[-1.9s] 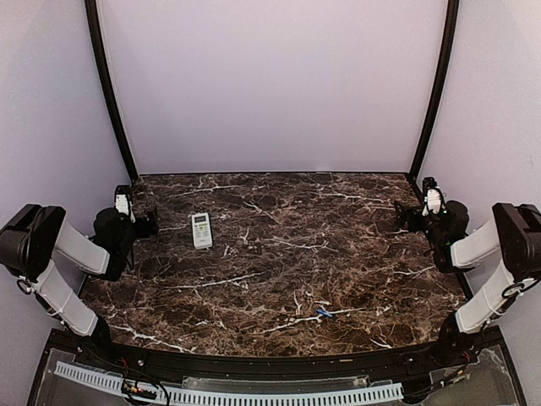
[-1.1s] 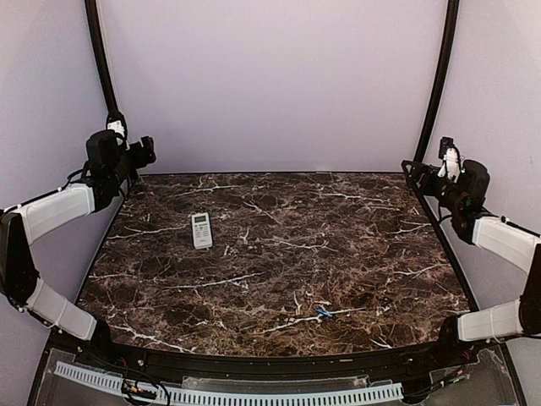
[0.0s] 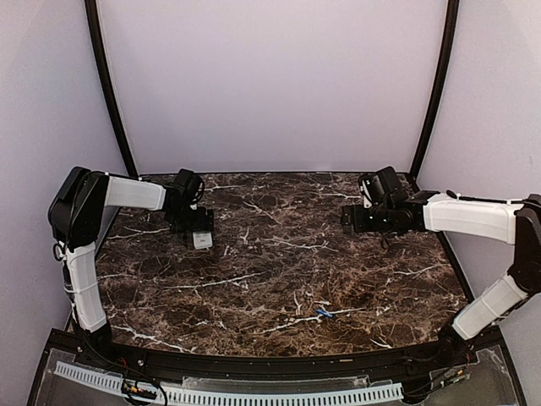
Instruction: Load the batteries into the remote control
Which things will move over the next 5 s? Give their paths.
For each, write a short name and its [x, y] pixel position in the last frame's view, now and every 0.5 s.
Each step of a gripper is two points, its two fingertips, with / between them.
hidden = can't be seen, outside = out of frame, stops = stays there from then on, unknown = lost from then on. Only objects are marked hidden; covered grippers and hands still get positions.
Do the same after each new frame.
white remote control: [201, 230] [200, 231] [206, 221] [252, 152] [275, 164] [277, 164] [276, 162] [274, 158] [272, 161] [272, 164] [272, 168]
white battery cover: hidden hidden hidden hidden hidden hidden hidden [282, 184] [283, 187] [284, 191] [286, 196]
robot's left gripper: [186, 229]/[213, 227] [194, 228]/[210, 226] [198, 224]/[214, 223] [245, 129]/[255, 138] [275, 147]/[276, 167] [277, 146]/[277, 166] [266, 141]/[283, 164] [269, 153]/[274, 156] [267, 155]/[271, 158] stops
robot's right gripper: [341, 220]/[372, 218] [341, 222]/[372, 219] [339, 206]/[370, 203] [323, 167]/[322, 141] [272, 203]/[263, 171] [266, 197]/[259, 175] [261, 178]/[273, 161] [262, 182]/[280, 166] [276, 190]/[301, 159] [282, 192]/[292, 173] [278, 188]/[278, 186]

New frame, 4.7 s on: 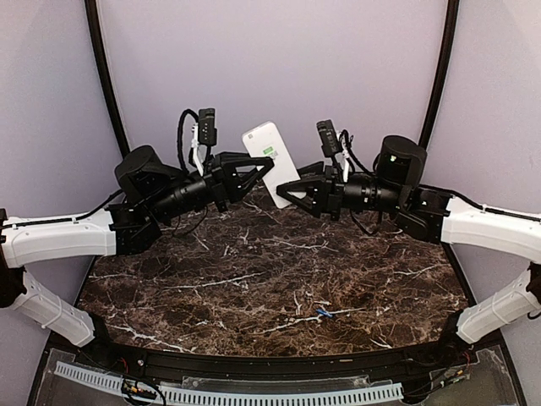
white remote control: [272, 165] [272, 171] [268, 177] [259, 182] [253, 196] [259, 236] [261, 244] [261, 233] [260, 215] stops
white battery cover: [285, 193] [286, 198] [285, 203] [276, 205] [266, 216] [263, 252] [262, 258] [265, 249] [269, 234] stops
robot's left gripper: [269, 158]/[271, 161] [270, 153]/[274, 162] [277, 167]/[278, 168] [263, 170]/[264, 171] [254, 180]/[257, 181] [262, 235]/[266, 238] [264, 243]/[268, 246] [267, 223]/[271, 225] [264, 211]/[268, 212] stops
robot's right gripper: [278, 190]/[281, 180] [276, 191]/[276, 188] [278, 195]/[281, 184] [274, 189]/[286, 185] [278, 201]/[297, 200] [285, 232]/[308, 230] [286, 245]/[309, 240] [283, 251]/[304, 240] [266, 254]/[288, 230] [260, 242]/[281, 222] [259, 239]/[272, 226]

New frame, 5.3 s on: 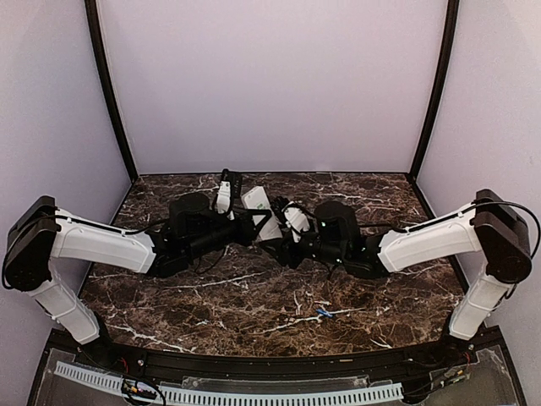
white remote control: [262, 216] [261, 217] [256, 216] [248, 210] [248, 210] [246, 207] [246, 207] [245, 208] [242, 215] [244, 249] [243, 253]
white battery cover: [270, 234] [278, 244] [287, 258] hidden hidden [321, 267] [330, 268] [334, 276] [330, 281] [326, 282] [320, 280]
robot's left gripper: [264, 211]/[268, 212] [267, 215]/[270, 216] [261, 210]/[264, 212] [251, 204]/[256, 206] [251, 205]/[255, 206] [250, 203]/[254, 204] [250, 203]/[254, 204] [250, 203]/[254, 204] [249, 206]/[253, 207] [246, 246]/[249, 245] [238, 251]/[251, 242]
robot's right gripper: [262, 243]/[275, 230] [266, 249]/[278, 236] [277, 267]/[289, 255] [317, 269]/[333, 262] [316, 275]/[340, 263] [313, 270]/[337, 258] [320, 272]/[342, 263] [325, 279]/[344, 270] [320, 288]/[346, 276] [317, 289]/[341, 276] [314, 285]/[338, 271]

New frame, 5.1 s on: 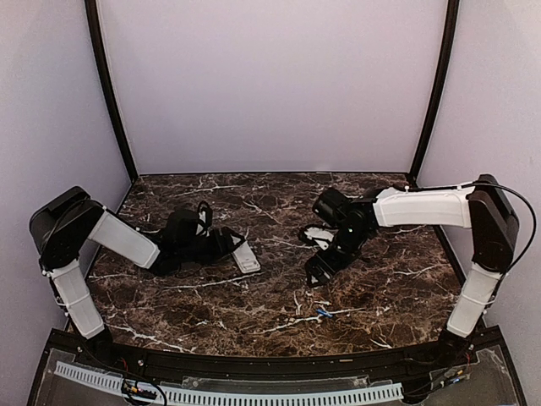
white remote control: [243, 254] [242, 255] [242, 255] [242, 255] [245, 265] [251, 294] [252, 319] stops
white battery cover: [319, 279] [295, 296] stops
robot's left gripper: [229, 249]/[245, 239] [246, 233]/[261, 230] [210, 212]/[232, 206] [168, 199]/[195, 190] [164, 201]/[191, 193] [158, 215]/[183, 206] [159, 220]/[184, 213] [167, 216]/[192, 215] [233, 264]/[231, 297] [238, 298]/[226, 331] [243, 301]/[232, 334]
robot's right gripper: [309, 285]/[332, 268] [286, 273]/[302, 246] [254, 258]/[279, 240] [228, 260]/[253, 245] [238, 269]/[251, 258] [254, 320]/[257, 303] [259, 346]/[254, 313] [256, 284]/[269, 251] [321, 310]/[342, 298] [321, 320]/[335, 312] [316, 320]/[322, 316]

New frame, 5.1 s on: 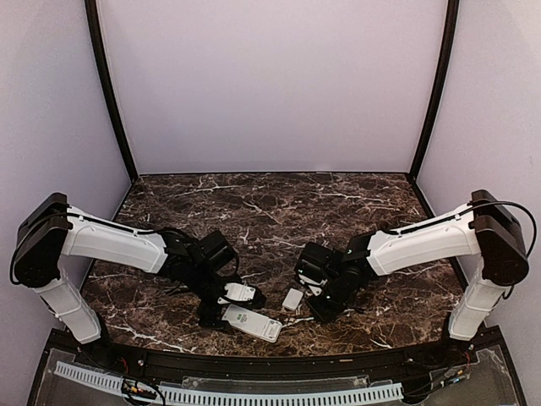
blue battery: hidden hidden hidden hidden hidden [309, 299] [306, 293] [302, 281] [314, 263] [320, 256] [316, 258]
robot's left gripper: [242, 302]/[232, 334] [243, 308]/[238, 331] [241, 311]/[241, 330] [237, 314]/[239, 333] [236, 313]/[240, 337] [233, 296]/[238, 324] [227, 274]/[237, 305] [227, 294]/[232, 327] [229, 298]/[230, 331] [235, 295]/[237, 327] [231, 302]/[233, 334]
robot's right gripper: [316, 320]/[321, 316] [318, 318]/[320, 317] [320, 320]/[325, 317] [326, 323]/[328, 321] [326, 325]/[327, 324] [320, 316]/[322, 315] [310, 289]/[310, 287] [304, 290]/[304, 287] [315, 272]/[316, 271] [328, 269]/[330, 269] [310, 265]/[312, 264]

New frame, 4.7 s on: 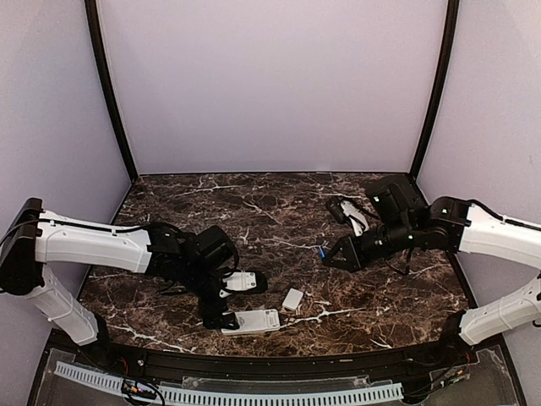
white remote control: [250, 321] [250, 321] [250, 321] [253, 323] [261, 326] [265, 327] stops
blue battery: [321, 253] [313, 260] [312, 266] [314, 272] [306, 288] [294, 305] [286, 315] [284, 318] stops
robot's left gripper: [235, 296]/[237, 329] [228, 305]/[230, 335] [229, 312]/[231, 339] [233, 319]/[234, 337] [240, 324]/[245, 343] [245, 324]/[254, 349] [243, 309]/[253, 336] [240, 309]/[250, 337] [240, 308]/[250, 335] [241, 309]/[252, 337] [245, 321]/[256, 352]
robot's right gripper: [324, 262]/[325, 262] [309, 266]/[310, 266] [315, 274]/[316, 273] [318, 282]/[319, 282] [308, 298]/[309, 297] [300, 311]/[302, 311] [285, 318]/[287, 318] [290, 325]/[292, 325] [286, 325]/[288, 324] stops

